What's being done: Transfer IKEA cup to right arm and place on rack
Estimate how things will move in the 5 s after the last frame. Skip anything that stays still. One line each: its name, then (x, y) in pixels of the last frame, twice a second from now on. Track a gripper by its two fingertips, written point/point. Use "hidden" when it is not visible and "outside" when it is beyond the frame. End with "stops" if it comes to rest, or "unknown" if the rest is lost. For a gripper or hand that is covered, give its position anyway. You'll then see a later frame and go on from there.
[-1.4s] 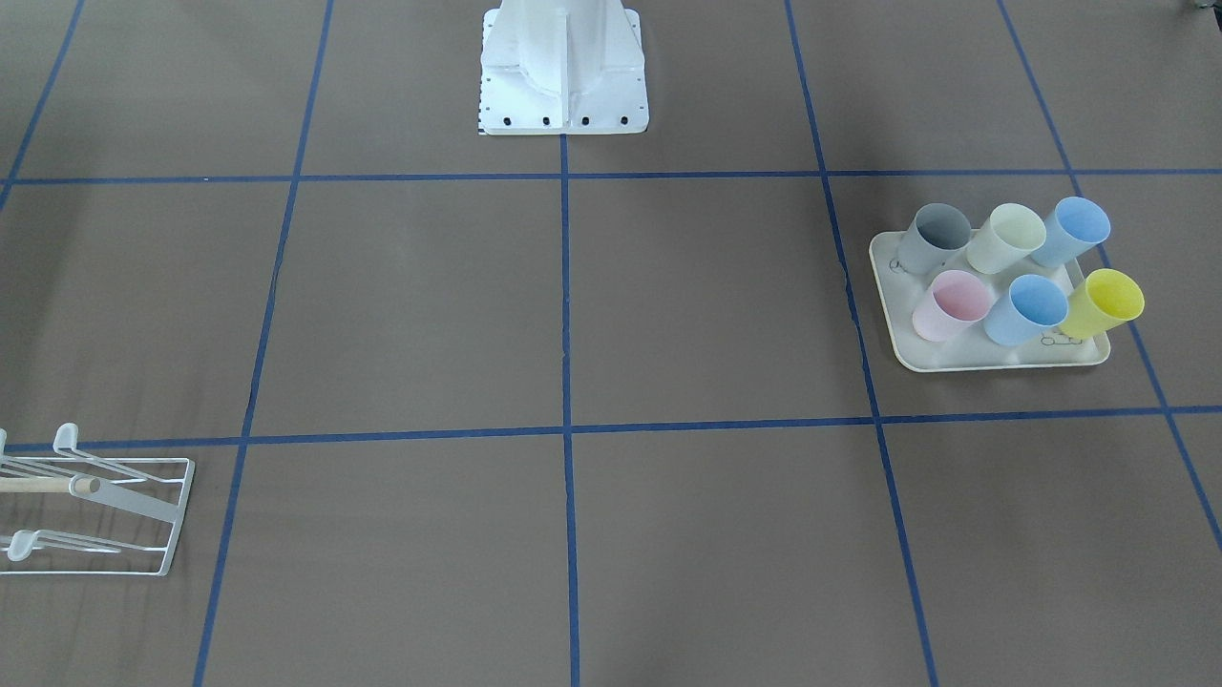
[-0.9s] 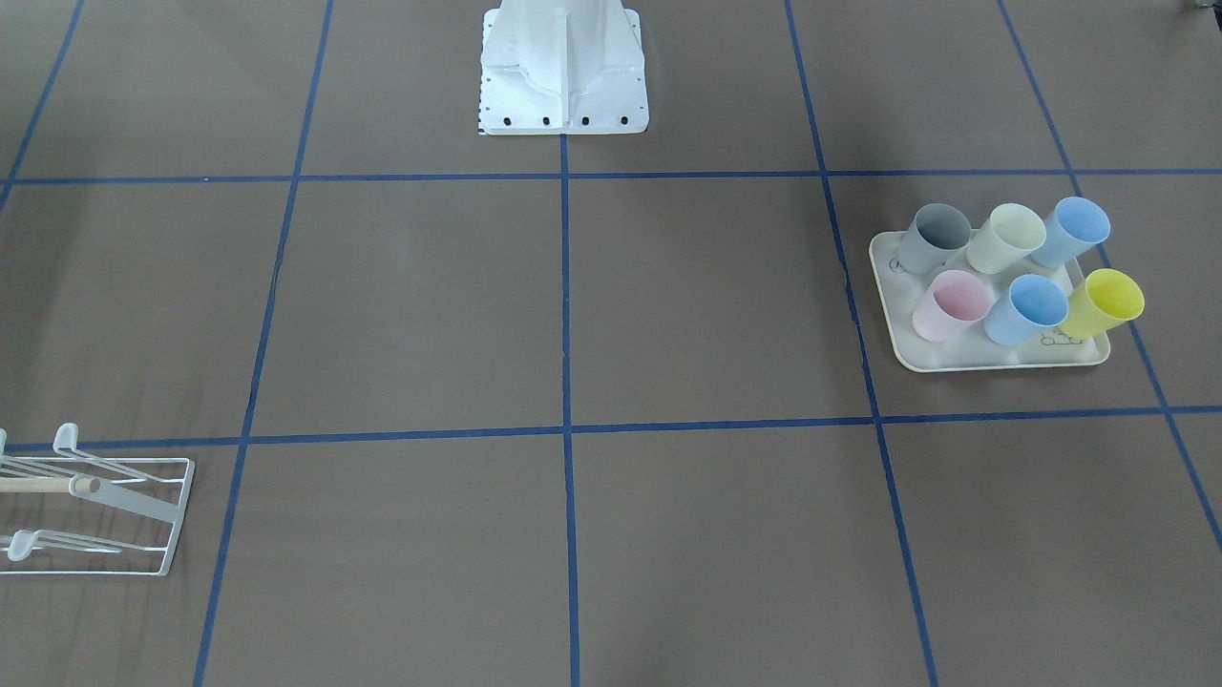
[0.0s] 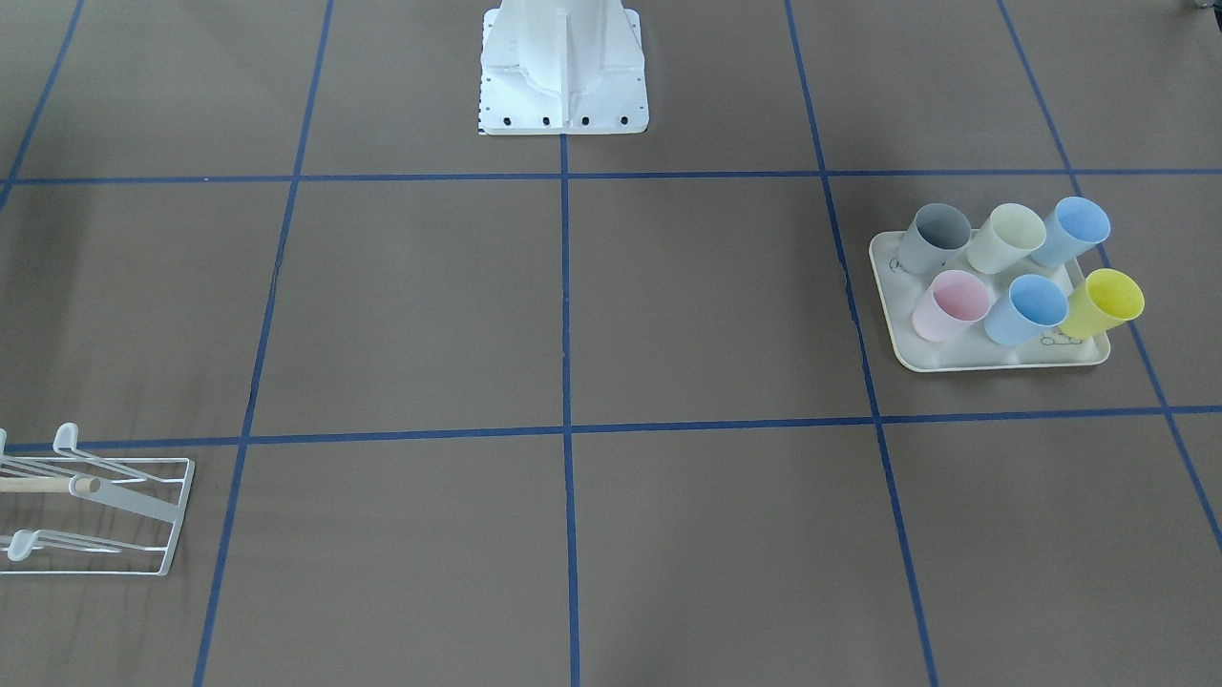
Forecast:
yellow cup: (1102, 305) (1102, 305) (1102, 305) (1102, 305) (1102, 305) (1114, 305) (1140, 305) (1166, 305) (1146, 299) (1034, 279) (923, 259)
robot's left gripper: outside outside outside/(1220, 278) outside/(1163, 301) (1178, 315)/(1118, 299) (1145, 314)/(1106, 303) (1132, 310)/(1130, 309) (1193, 312)/(1191, 311) outside (1199, 285)/(1198, 285) (946, 255)/(945, 255)
robot's right gripper: outside outside (100, 244)/(24, 282) (155, 240)/(81, 277) (157, 242)/(81, 279) (156, 243)/(81, 280) (157, 243)/(82, 280) (174, 243)/(100, 286) (254, 271)/(189, 330) (423, 294)/(367, 356) (540, 291)/(494, 352)

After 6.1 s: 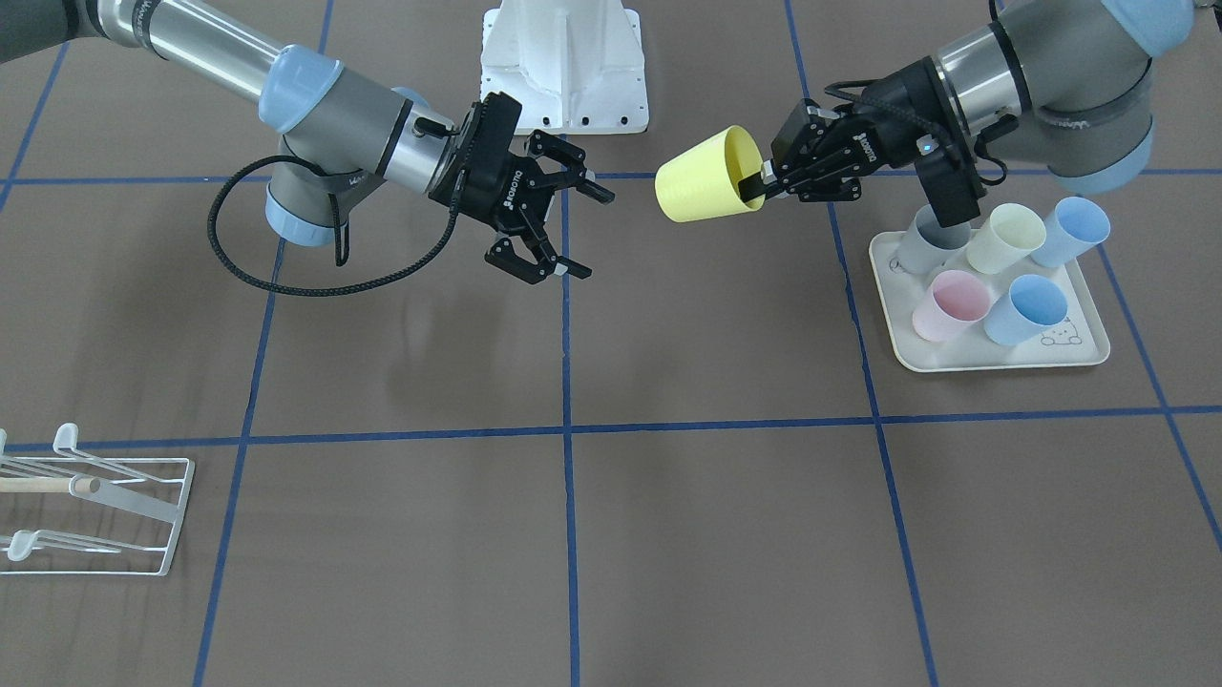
yellow cup: (710, 176) (680, 171) (650, 167) (638, 169) (634, 172) (633, 172) (631, 174) (604, 217) (577, 261) (521, 310) (351, 377)
robot's left gripper: (742, 196)/(741, 194) (717, 193)/(716, 192) (682, 186)/(681, 185) (667, 185)/(666, 184) (667, 188)/(665, 187) (666, 189)/(664, 188) (666, 189)/(664, 187) (687, 203)/(662, 177) (774, 233)/(734, 193) (907, 301)/(855, 266) (1111, 347)/(1034, 315)
robot's right gripper: (611, 201)/(589, 270) (624, 166)/(605, 237) (629, 159)/(610, 230) (630, 157)/(611, 228) (631, 158)/(613, 227) (635, 161)/(621, 218) (633, 165)/(621, 216) (632, 167)/(619, 217) (610, 210)/(593, 260) (536, 292)/(503, 343) (379, 350)/(337, 399)

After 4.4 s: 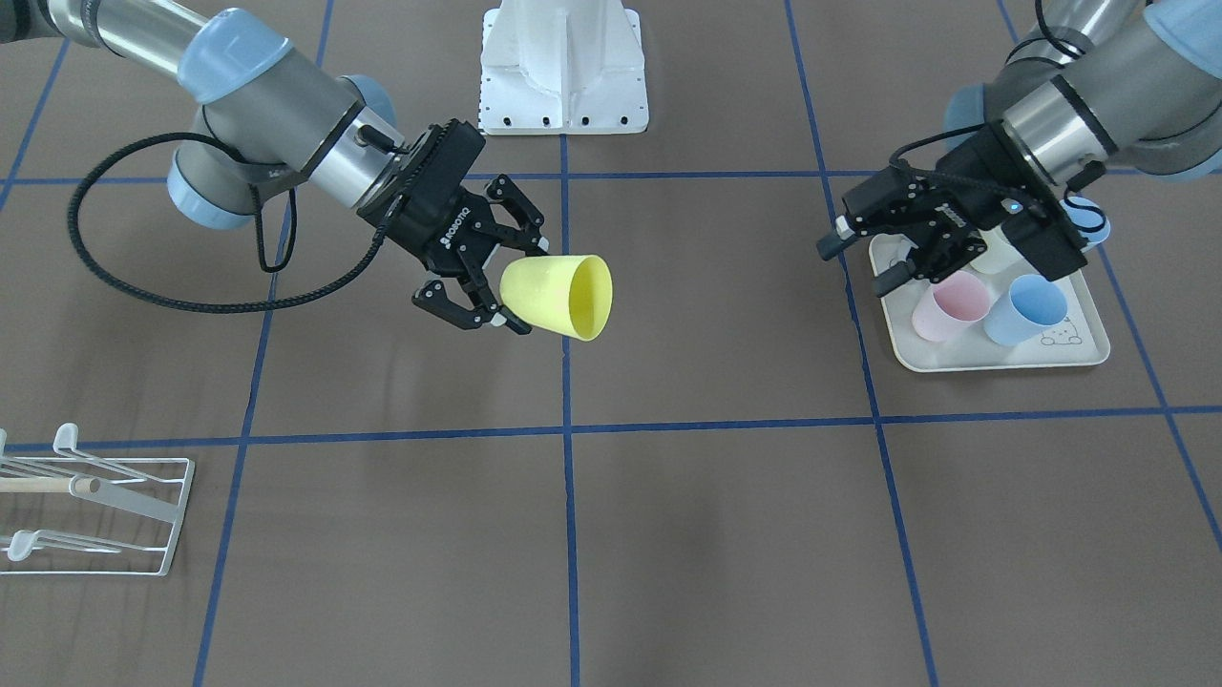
yellow cup: (556, 296) (386, 363) (267, 410) hidden hidden hidden hidden hidden hidden hidden hidden
robot's left gripper: (870, 287)/(821, 252) (1067, 337)/(999, 303) (1213, 349)/(1117, 321) (1212, 339)/(1117, 311) (1203, 337)/(1111, 309) stops
robot's right gripper: (556, 277)/(527, 328) (419, 335)/(378, 384) (176, 412)/(133, 468) outside outside outside outside outside outside outside outside

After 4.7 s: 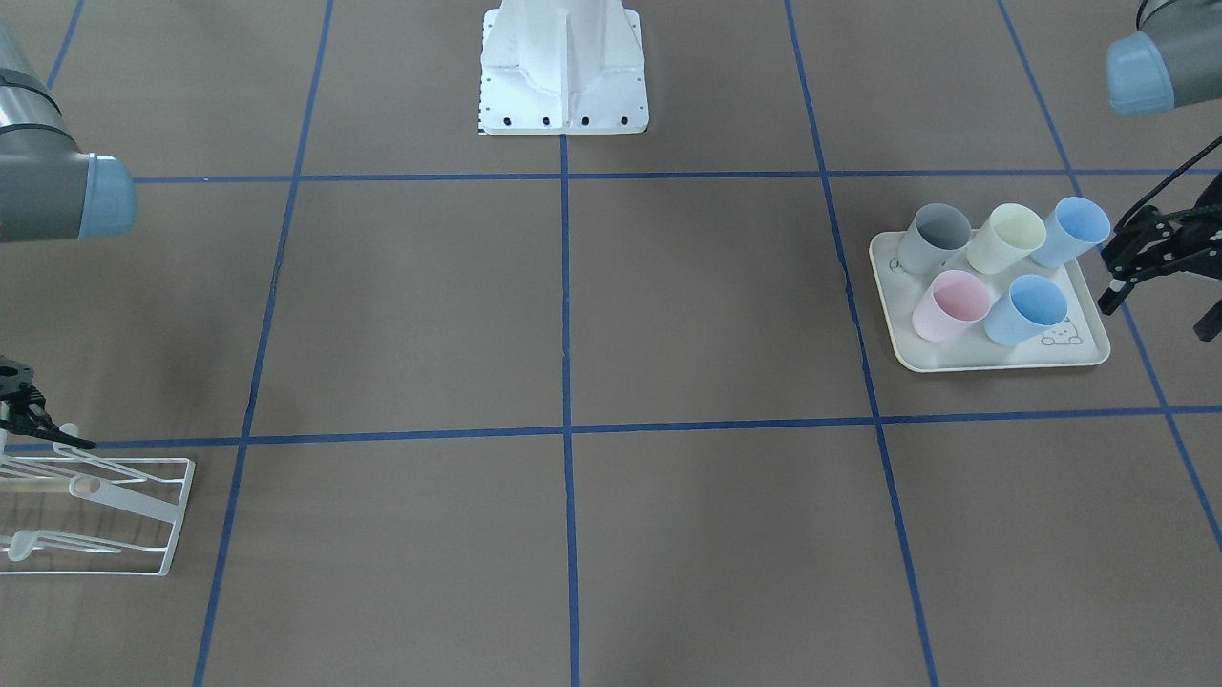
yellow cup: hidden hidden (0, 525) (9, 556) stops
robot's left gripper: (1197, 335)/(1107, 310) (1197, 336)/(1107, 311) (1197, 336)/(1107, 312) (1197, 336)/(1107, 312) (1197, 336)/(1107, 312) (1197, 337)/(1108, 312) (1208, 328)/(1123, 306) (1168, 321)/(1095, 308) (1100, 305)/(1037, 295) (1083, 310)/(1054, 307) (1077, 314)/(1075, 314)
robot's right gripper: outside outside outside outside outside outside (87, 386)/(44, 449) (313, 309)/(252, 365) (377, 278)/(319, 331) stops

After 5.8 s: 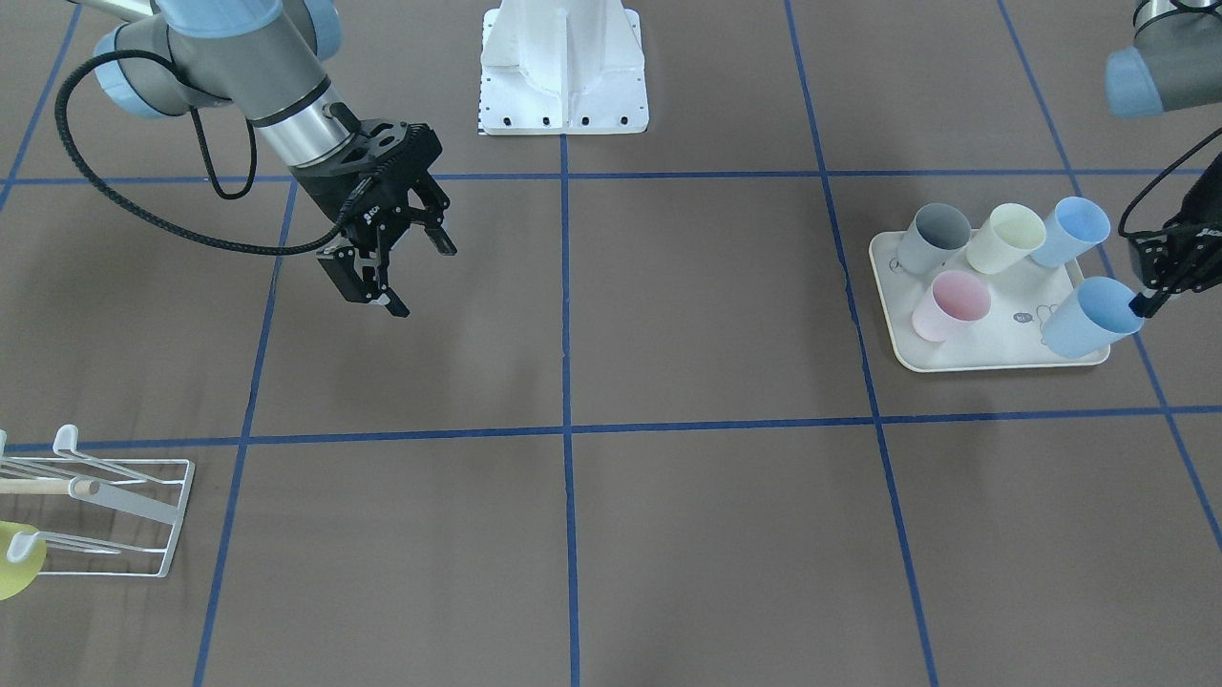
light blue cup: (1090, 319) (1014, 263) (938, 207) (798, 155) (691, 146) (633, 148) (627, 155) (621, 162) stops
robot's left gripper: (1139, 313)/(1137, 312) (1106, 283)/(1105, 283) (996, 212)/(995, 211) (850, 165)/(849, 164) (717, 156)/(716, 155) (673, 156)/(672, 156) (660, 162)/(659, 162) (660, 174)/(659, 173) stops
robot's right gripper: (449, 257)/(406, 313) (497, 256)/(465, 314) (550, 212)/(528, 270) (602, 175)/(581, 235) (614, 161)/(590, 222) (616, 156)/(593, 217) stops

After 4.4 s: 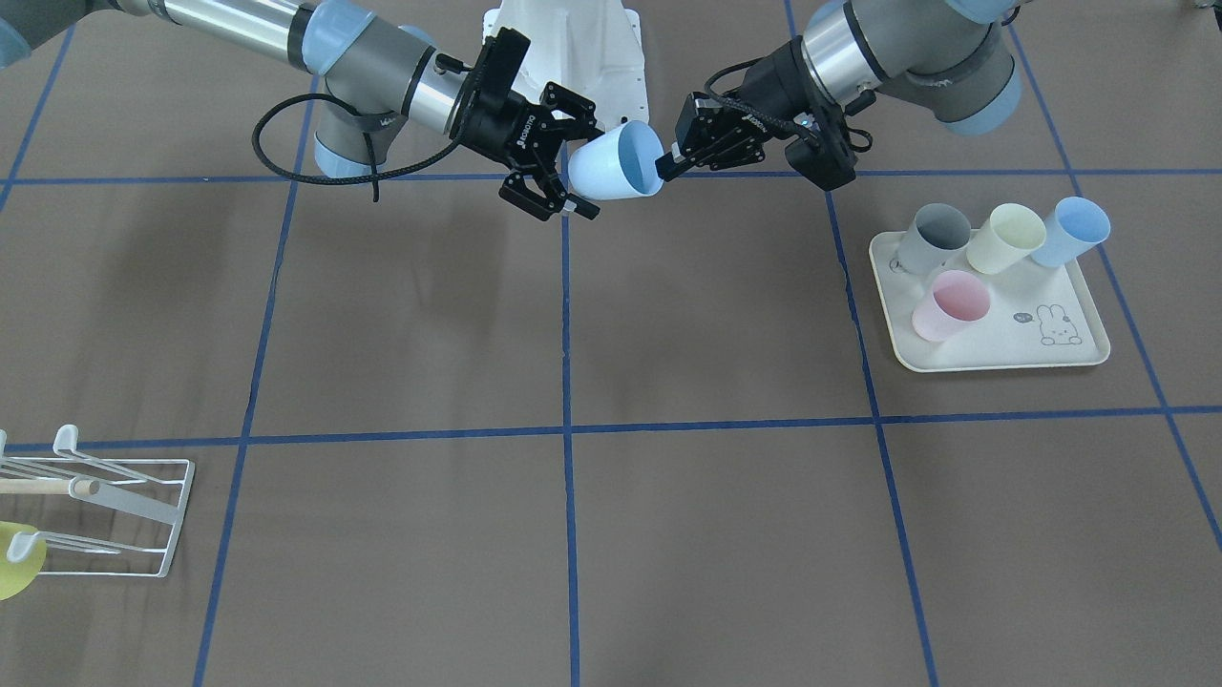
light blue cup: (615, 164) (615, 164) (615, 164) (615, 165) (614, 168) (589, 220) (516, 271) (413, 326) (205, 392) (71, 450) (12, 501)
robot's left gripper: (661, 172)/(660, 172) (661, 172)/(660, 172) (662, 173)/(661, 173) (661, 172)/(659, 170) (694, 181)/(651, 155) (753, 221)/(696, 197) (899, 240)/(822, 220) (1137, 247)/(1040, 225) (1194, 245)/(1094, 223) stops
robot's right gripper: (620, 153)/(598, 212) (620, 154)/(599, 211) (621, 163)/(605, 206) (620, 163)/(604, 206) (616, 167)/(600, 210) (589, 219)/(568, 260) (535, 288)/(511, 325) (399, 327)/(372, 360) (164, 399)/(142, 434) outside outside

